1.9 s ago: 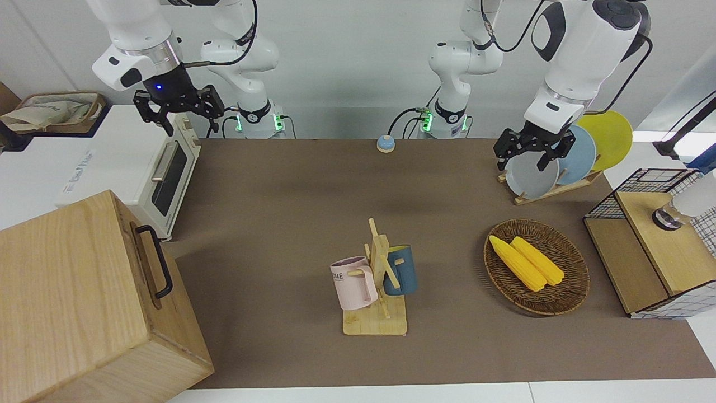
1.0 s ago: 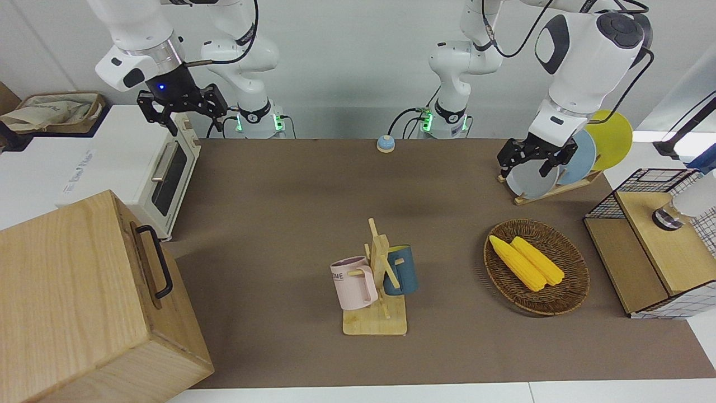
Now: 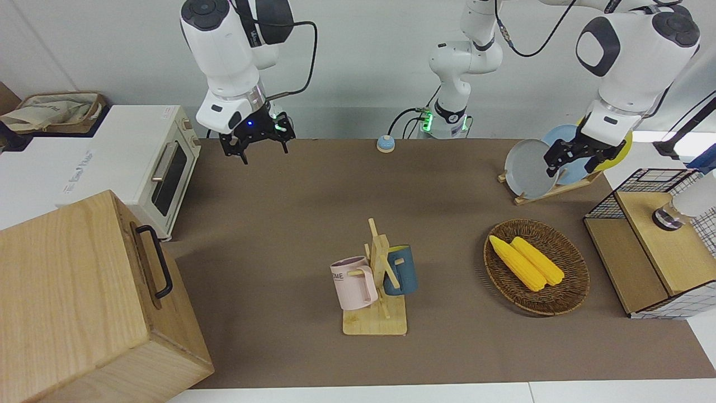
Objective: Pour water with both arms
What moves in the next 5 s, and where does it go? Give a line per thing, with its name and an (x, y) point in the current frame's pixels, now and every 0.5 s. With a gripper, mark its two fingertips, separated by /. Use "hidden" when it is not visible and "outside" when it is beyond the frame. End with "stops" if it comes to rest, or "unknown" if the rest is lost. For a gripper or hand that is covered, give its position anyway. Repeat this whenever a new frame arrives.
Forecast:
pink mug: (354, 283) (354, 283) (354, 283) (354, 283) (354, 283) (354, 283) (354, 283) (352, 283) (345, 282) (329, 279) (300, 282)
left gripper: (246, 163)/(286, 152) (278, 192)/(317, 180) (294, 225)/(332, 210) (305, 259)/(341, 242) (311, 274)/(342, 258) (324, 280)/(340, 267) (331, 283)/(338, 273) (329, 284)/(335, 274) (323, 282)/(328, 272) (306, 279)/(311, 269) (278, 282)/(282, 272)
right gripper: (550, 176)/(588, 172) (581, 169)/(618, 166) (620, 159)/(657, 156) (642, 157)/(679, 157) (655, 166)/(693, 165) (662, 178)/(697, 174) (668, 189)/(698, 182) (670, 197)/(694, 190) (671, 201)/(692, 195) (671, 204)/(691, 199) (675, 207)/(690, 201)

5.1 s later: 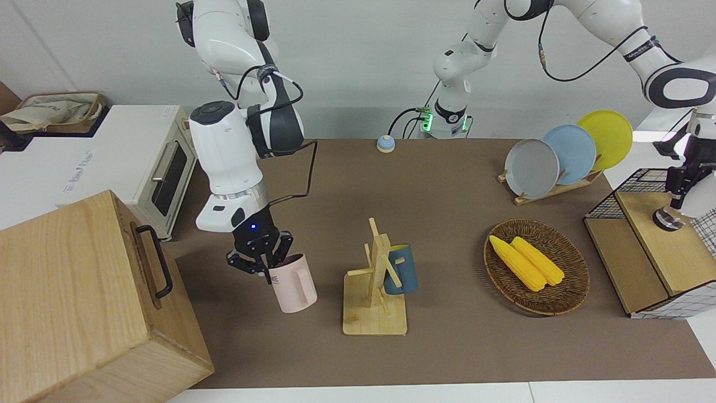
pink mug: (292, 283) (276, 267) (290, 228) (357, 202) (404, 190) (427, 199) stops
white bottle with metal cap: (695, 200) (703, 198) (709, 192) (702, 183) (673, 172) (623, 168) (588, 164) (553, 160) (544, 157) (518, 151) (489, 154)
left gripper: (270, 283)/(274, 273) (256, 267)/(261, 258) (278, 227)/(285, 220) (347, 199)/(354, 193) (396, 186)/(403, 181) (419, 191)/(426, 188) (421, 186)/(432, 186) (424, 180)/(438, 185) (380, 169)/(406, 176) (287, 177)/(326, 178) (206, 180)/(248, 179)
right gripper: (676, 208)/(690, 201) (688, 205)/(701, 199) (701, 197)/(714, 193) (691, 189)/(705, 184) (648, 184)/(666, 179) (596, 180)/(616, 176) (564, 174)/(583, 170) (532, 167)/(551, 165) (524, 163)/(543, 161) (499, 158)/(519, 156) (472, 158)/(493, 157)

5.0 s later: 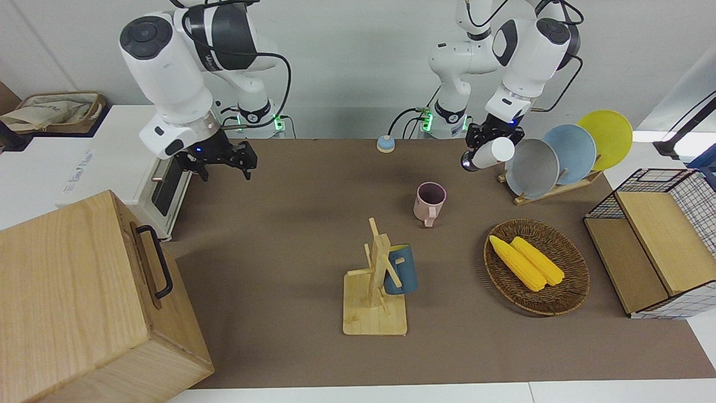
white bottle with metal cap: (489, 154) (470, 152) (452, 149) (438, 150) (435, 160) (434, 164) stops
left gripper: (206, 180)/(248, 179) (191, 168)/(235, 165) (176, 155)/(221, 151) (167, 147)/(211, 142) stops
right gripper: (472, 158)/(493, 157) (454, 155)/(477, 155) (436, 153)/(460, 153) (422, 153)/(447, 153) (419, 162)/(444, 162) stops

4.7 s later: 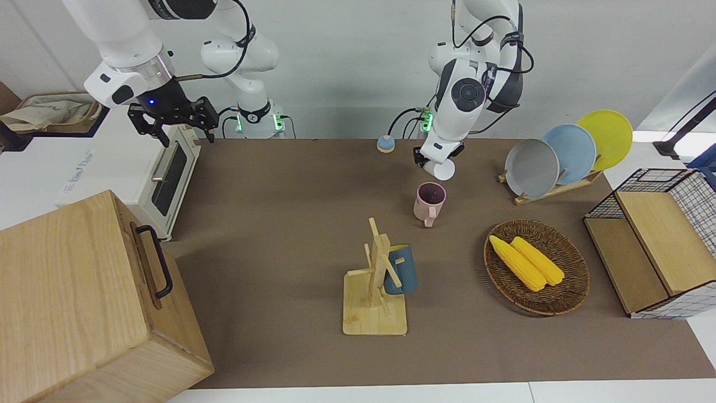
white bottle with metal cap: (439, 168) (440, 164) (473, 168) (508, 174) (566, 171) (630, 167) (694, 162) (705, 196) (710, 206) (708, 206) (701, 209)
right gripper: (421, 166)/(444, 166) (422, 167)/(445, 166) (454, 174)/(476, 172) (488, 181)/(508, 179) (548, 178)/(567, 176) (615, 173)/(632, 170) (682, 168)/(697, 165) (692, 200)/(707, 195) (698, 210)/(712, 205) (695, 212)/(709, 206) (687, 217)/(701, 211)

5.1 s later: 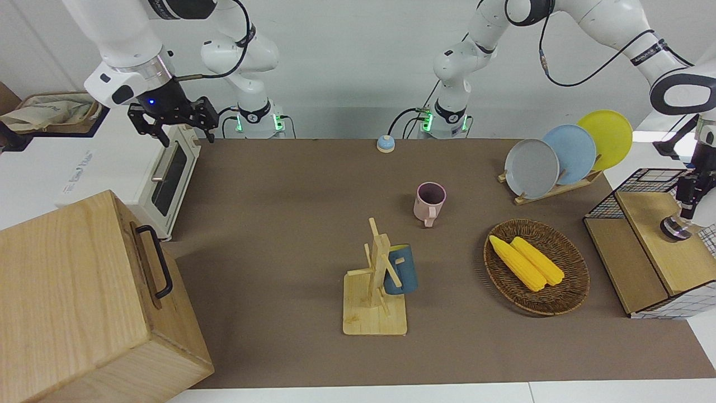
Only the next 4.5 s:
right gripper: (685, 218)/(699, 213) (682, 220)/(699, 214) (680, 219)/(702, 213) (680, 215)/(705, 208) (678, 206)/(708, 198) (671, 182)/(706, 176) (643, 170)/(679, 163) (600, 168)/(635, 160) (553, 167)/(591, 161) (527, 167)/(567, 163)

